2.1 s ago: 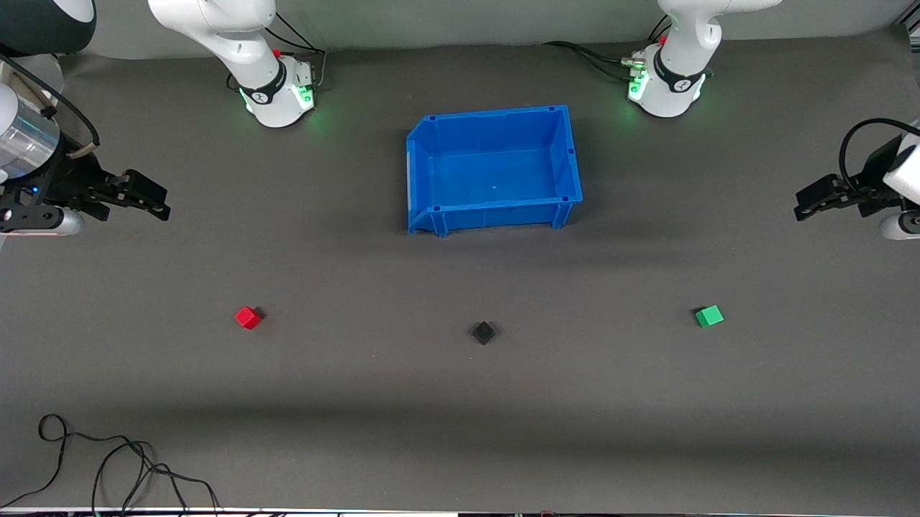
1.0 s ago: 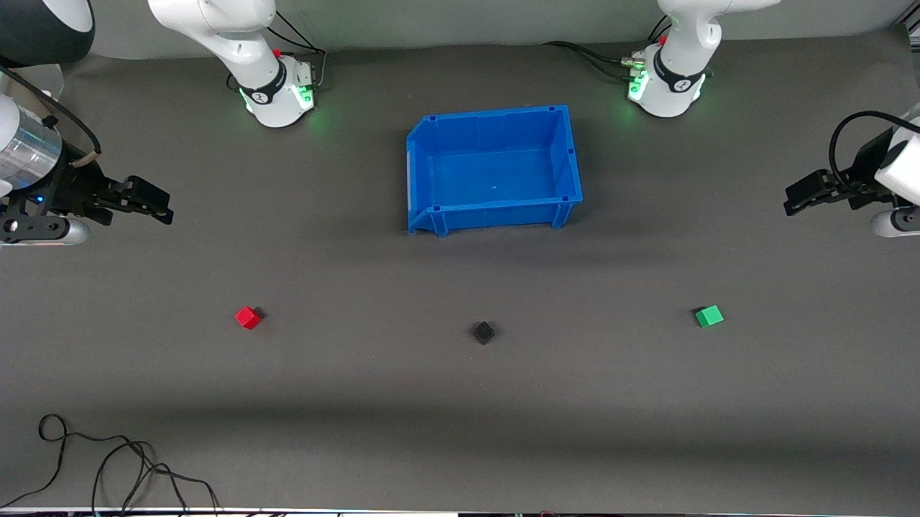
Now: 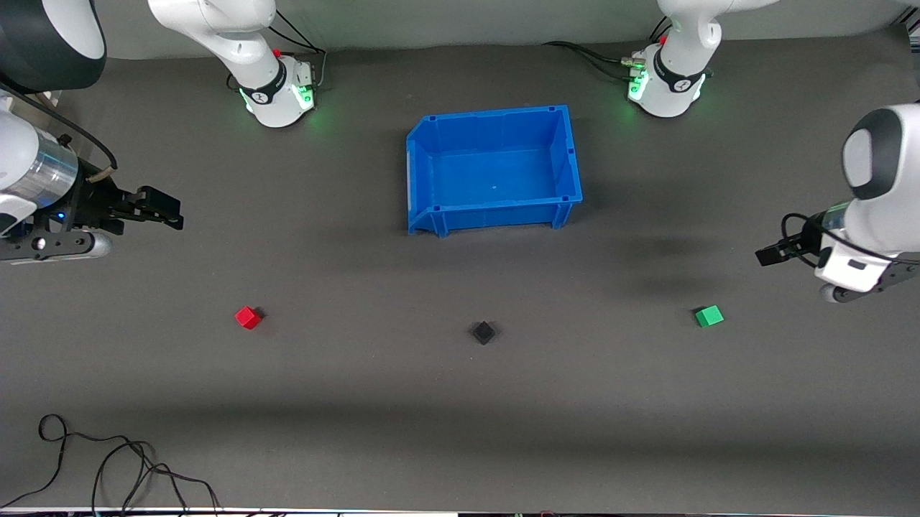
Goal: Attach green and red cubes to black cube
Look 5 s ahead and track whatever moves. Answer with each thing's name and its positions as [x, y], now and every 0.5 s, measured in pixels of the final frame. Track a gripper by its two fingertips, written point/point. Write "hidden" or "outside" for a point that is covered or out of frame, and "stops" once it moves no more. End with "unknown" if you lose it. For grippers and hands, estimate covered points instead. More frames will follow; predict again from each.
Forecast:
red cube: [249, 317] [249, 317] [249, 317] [249, 317] [249, 317] [249, 317] [249, 317] [249, 317] [251, 319] [263, 312] [284, 306]
green cube: [709, 316] [709, 316] [709, 316] [709, 316] [709, 316] [709, 316] [709, 316] [709, 316] [710, 320] [714, 323] [678, 323]
robot's left gripper: [762, 255]/[806, 236] [744, 272]/[772, 247] [738, 310]/[740, 274] [732, 328]/[724, 293] [721, 331]/[712, 296] [718, 333]/[709, 302] [718, 335]/[709, 304] [718, 330]/[710, 306] [719, 328]/[714, 312] [723, 332]/[718, 316] [692, 334]/[689, 317]
robot's right gripper: [126, 230]/[180, 225] [162, 279]/[210, 258] [189, 303]/[228, 281] [219, 320]/[254, 299] [228, 332]/[261, 310] [234, 334]/[265, 312] [238, 333]/[267, 313] [239, 333]/[268, 313] [248, 329]/[262, 321] [262, 318]/[274, 315] [282, 310]/[291, 317]

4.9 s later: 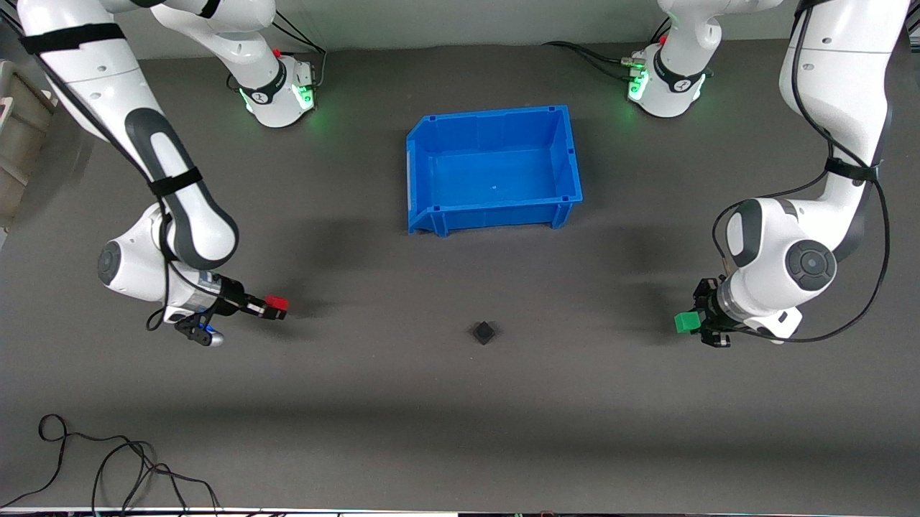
red cube: [276, 306] [334, 307] [365, 313] [395, 314] [424, 316] [425, 319] [427, 320] [434, 319] [437, 321] stops
green cube: [687, 322] [619, 332] [554, 333] [522, 323] [493, 313] [496, 327] [474, 309] stops
black cube: [483, 333] [483, 333] [483, 333] [483, 333] [483, 333] [487, 345] [455, 322] stops
robot's left gripper: [695, 332]/[692, 315] [628, 343]/[625, 325] [560, 342]/[559, 326] [536, 336]/[530, 321] [503, 319]/[497, 304] [506, 333]/[499, 319] [480, 321]/[480, 306] [480, 319]/[481, 304] [481, 321]/[481, 305] [480, 321]/[481, 305] [478, 328]/[480, 301]
robot's right gripper: [275, 310]/[285, 315] [334, 308]/[340, 321] [364, 308]/[366, 325] [404, 311]/[403, 328] [422, 310]/[421, 326] [424, 312]/[422, 329] [425, 313]/[423, 330] [429, 312]/[428, 328] [435, 314]/[433, 330] [436, 317]/[435, 333] [438, 314]/[435, 342]

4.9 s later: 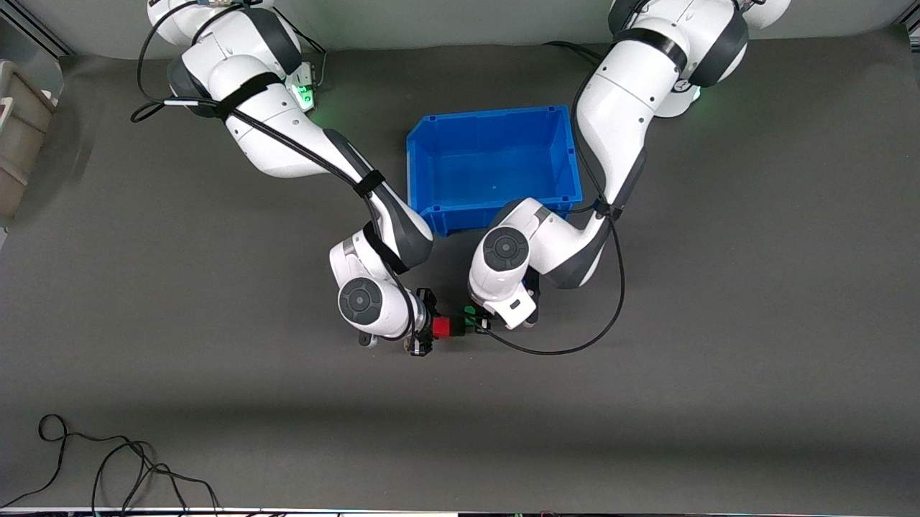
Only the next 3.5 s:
robot's left gripper: [479, 324]/[480, 304] [487, 338]/[489, 300] [584, 351]/[597, 309] [684, 313]/[713, 279] [736, 257]/[778, 240] [767, 209]/[819, 202] [799, 214]/[859, 207] [801, 225]/[860, 219]
robot's right gripper: [437, 317]/[435, 337] [439, 315]/[437, 350] [408, 295]/[424, 334] [283, 250]/[325, 278] [139, 214]/[192, 224] [129, 227]/[181, 233] [139, 236]/[189, 237] [147, 233]/[197, 232]

